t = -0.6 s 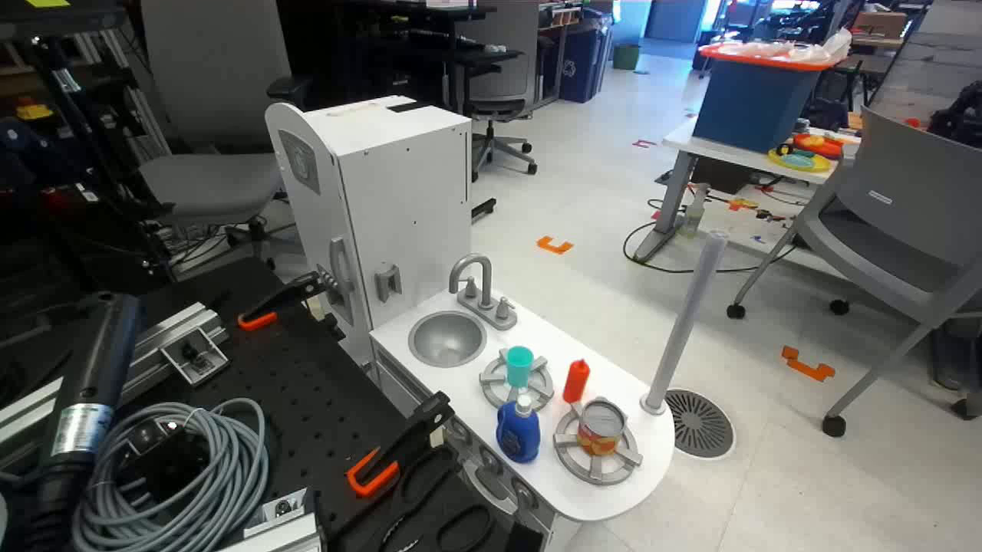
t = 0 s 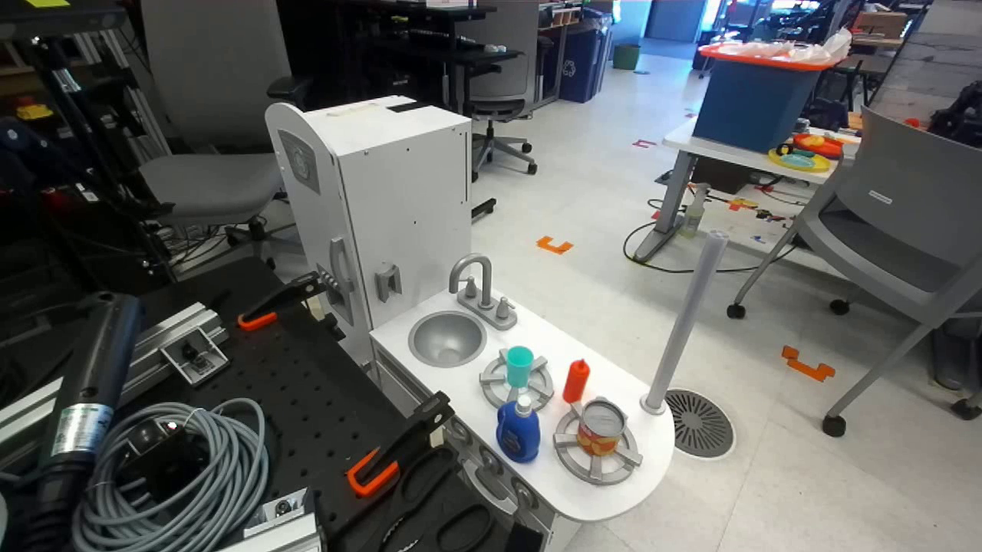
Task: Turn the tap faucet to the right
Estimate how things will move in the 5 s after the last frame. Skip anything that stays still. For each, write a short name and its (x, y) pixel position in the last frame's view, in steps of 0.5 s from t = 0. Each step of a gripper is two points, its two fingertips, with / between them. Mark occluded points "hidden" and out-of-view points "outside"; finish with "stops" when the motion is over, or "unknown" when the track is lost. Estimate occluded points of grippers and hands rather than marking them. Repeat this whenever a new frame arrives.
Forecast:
black robot gripper: outside outside outside (424, 177)/(454, 197) (428, 232)/(456, 251) (438, 249)/(466, 269) (448, 267)/(476, 286) (457, 276)/(483, 295) (465, 283)/(490, 303) (472, 286)/(492, 312) (499, 293)/(515, 322)

